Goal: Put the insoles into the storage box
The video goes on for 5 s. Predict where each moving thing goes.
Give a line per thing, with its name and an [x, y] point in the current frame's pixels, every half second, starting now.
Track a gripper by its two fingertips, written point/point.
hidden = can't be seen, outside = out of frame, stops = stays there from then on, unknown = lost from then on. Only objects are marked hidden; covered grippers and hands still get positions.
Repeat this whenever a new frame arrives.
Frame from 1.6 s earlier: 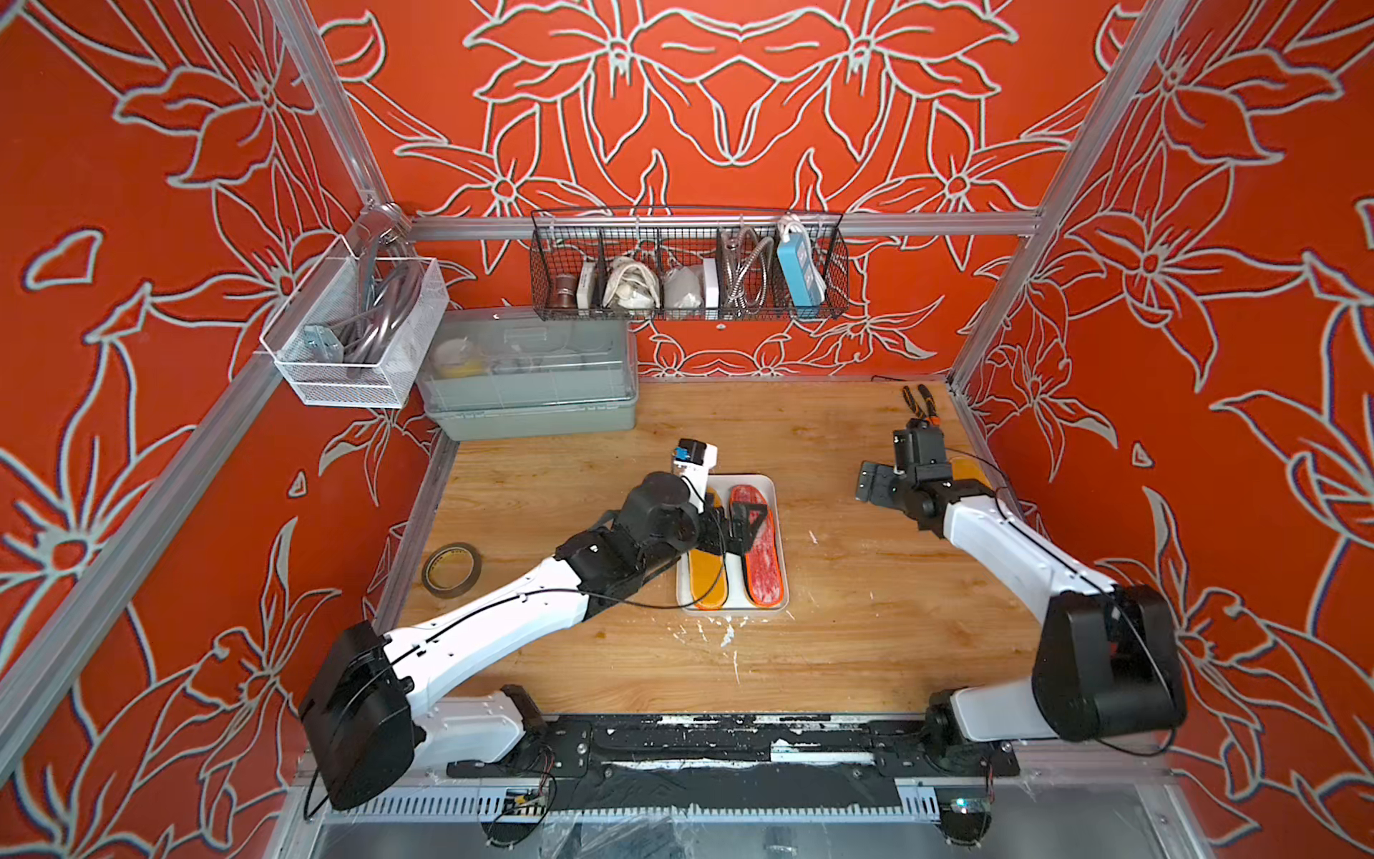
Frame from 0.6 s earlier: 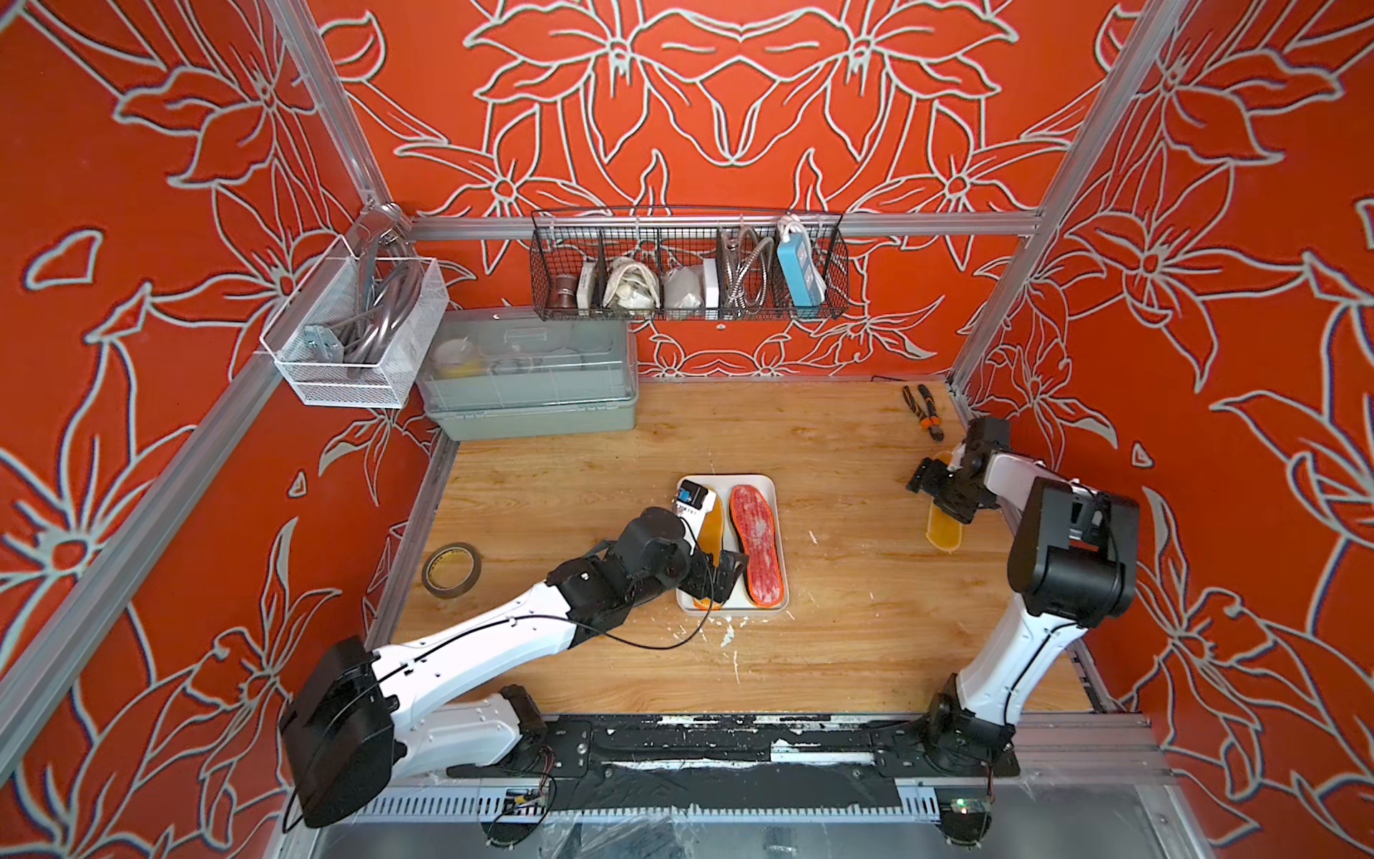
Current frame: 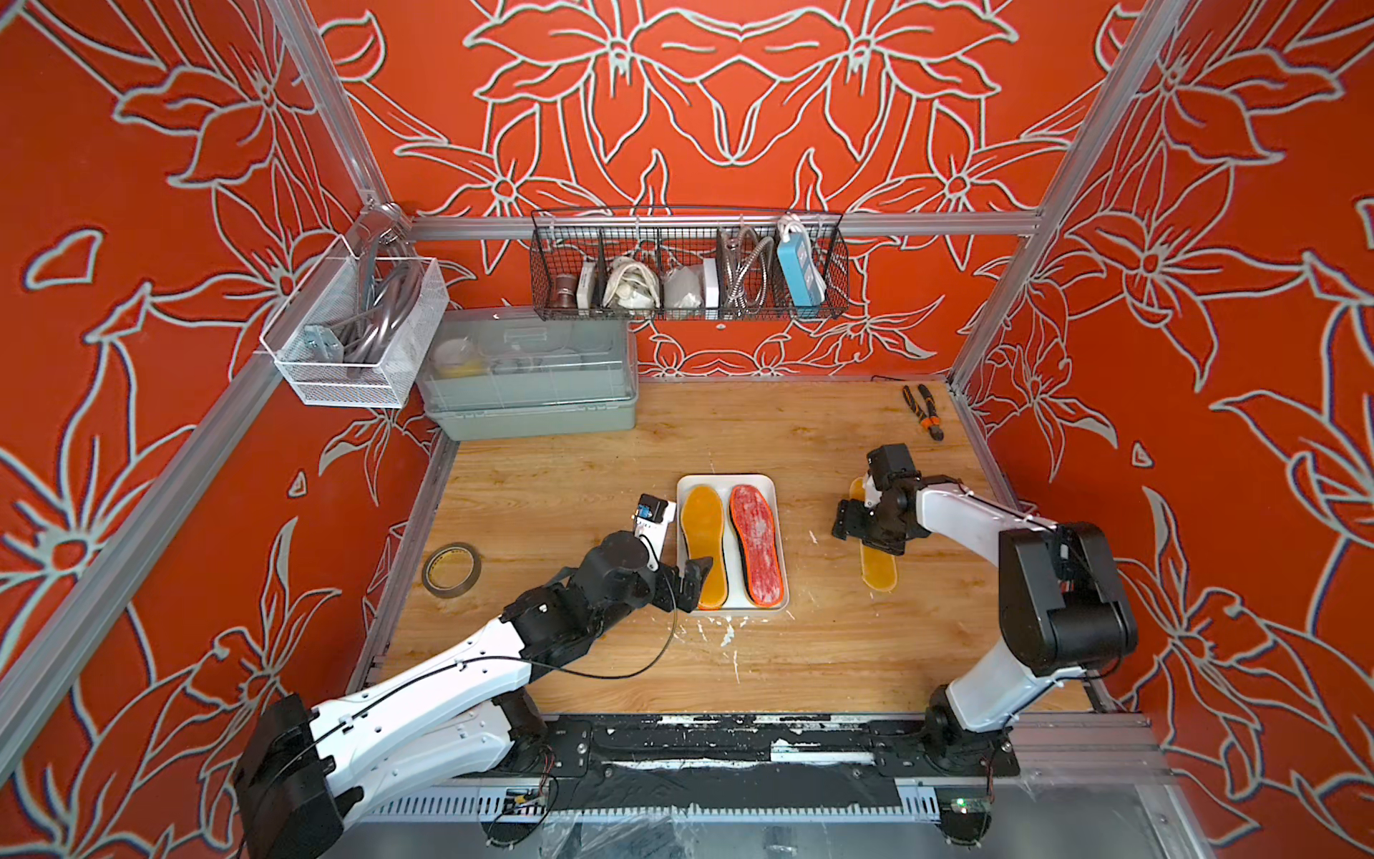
orange-yellow insole: [872, 535] [852, 537] [839, 539] [841, 539] [839, 538] [837, 539] [837, 539] [836, 534] [835, 534] [832, 530] [817, 528]
left gripper: [691, 606]/[711, 563] [726, 598]/[747, 564] [751, 595]/[773, 568] [754, 597]/[775, 571] [749, 598]/[771, 573] stops

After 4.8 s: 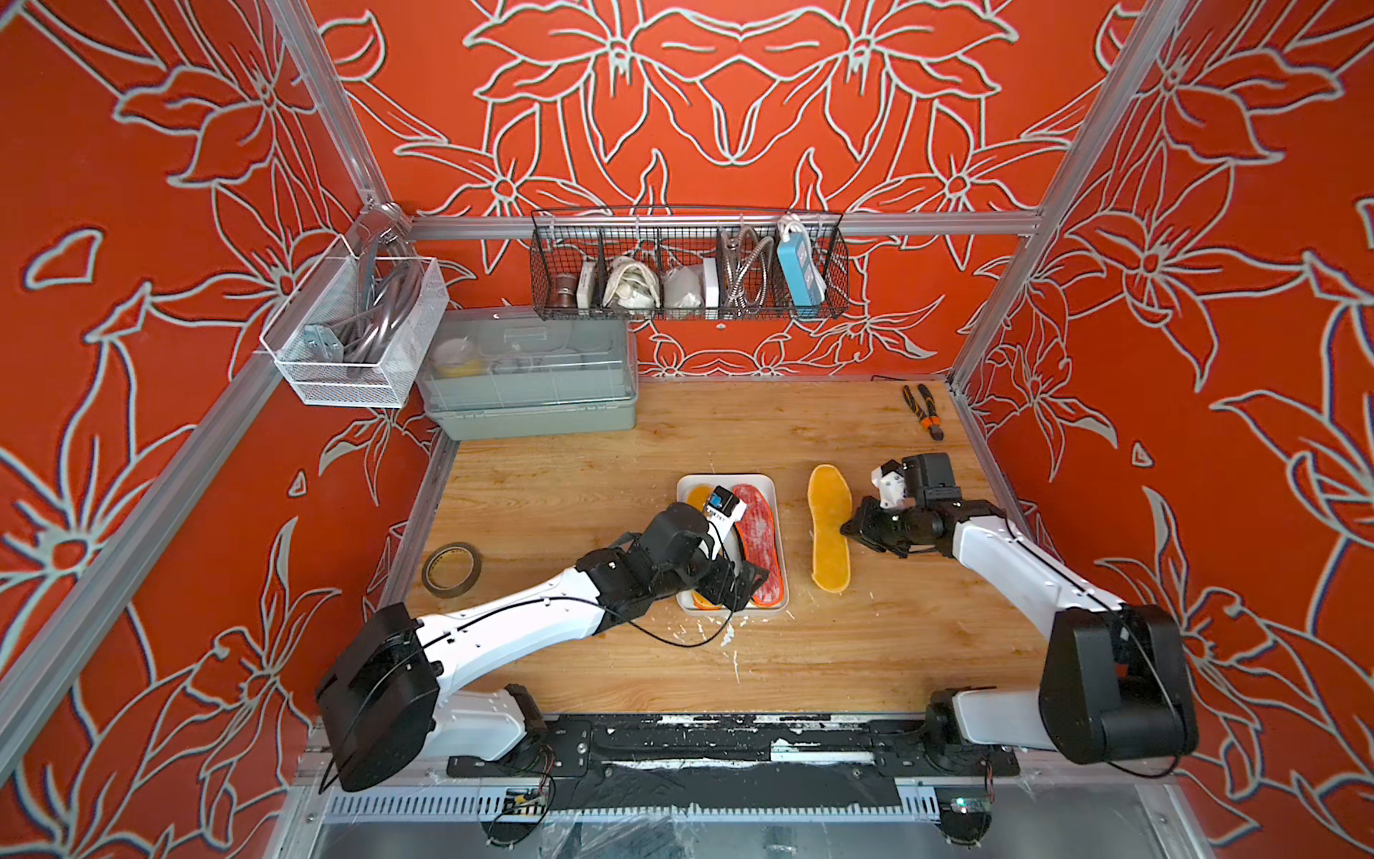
orange-yellow insole: [829, 526] [799, 531] [770, 535] [757, 538] [757, 539] [765, 540] [786, 545] stops
left gripper: [747, 599]/[769, 573] [728, 601]/[750, 572] [709, 603]/[731, 572] [702, 603]/[724, 571] [702, 603]/[725, 570] [696, 594]/[719, 559] [680, 570]/[700, 529] [678, 579]/[700, 540] stops
right gripper: [859, 509]/[842, 530] [827, 509]/[812, 532] [794, 509]/[782, 534] [780, 510]/[770, 536] [778, 511]/[769, 536] [782, 507]/[771, 530] [784, 502]/[771, 519] [790, 507]/[777, 526] [788, 515]/[778, 537] stops

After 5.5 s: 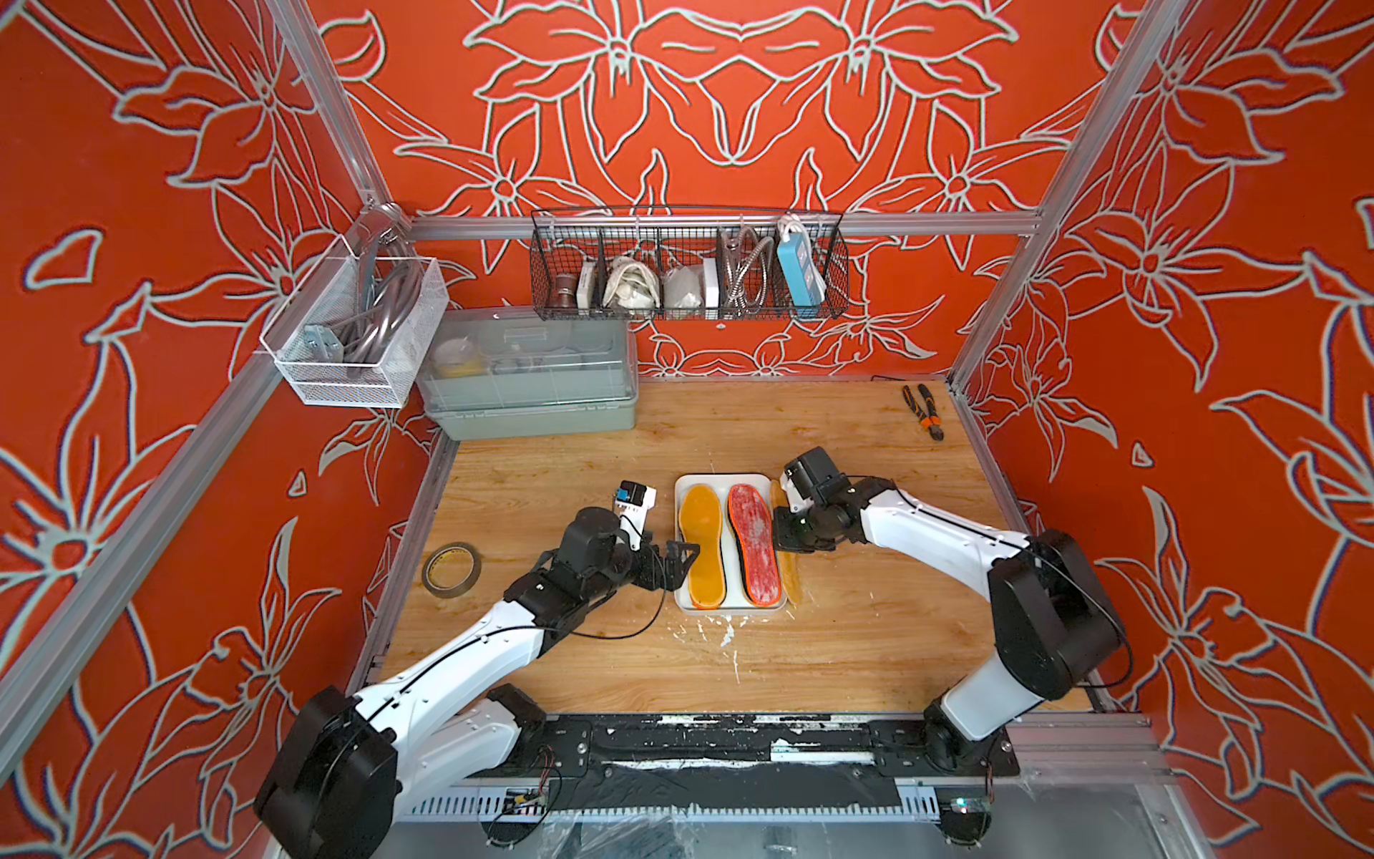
orange-yellow insole: [786, 543] [786, 543] [785, 543] [783, 542] [781, 541] [777, 540] [770, 538] [762, 537] [751, 537] stops
left gripper: [678, 584]/[700, 545] [677, 585]/[699, 545] [676, 586]/[698, 545] [676, 586]/[698, 545] [675, 586]/[695, 545] [670, 587]/[690, 545] [666, 590]/[686, 547] [664, 588]/[683, 545] [662, 583]/[681, 540] [621, 548]/[622, 503] [596, 554]/[589, 511]
right gripper: [777, 518]/[773, 543] [777, 518]/[773, 543] [774, 518]/[771, 544] [769, 518]/[769, 545] [767, 515]/[768, 543] [749, 512]/[753, 538] [728, 518]/[735, 539] [730, 510]/[736, 535] [737, 491]/[742, 524] [843, 496]/[839, 534] [865, 508]/[862, 543]

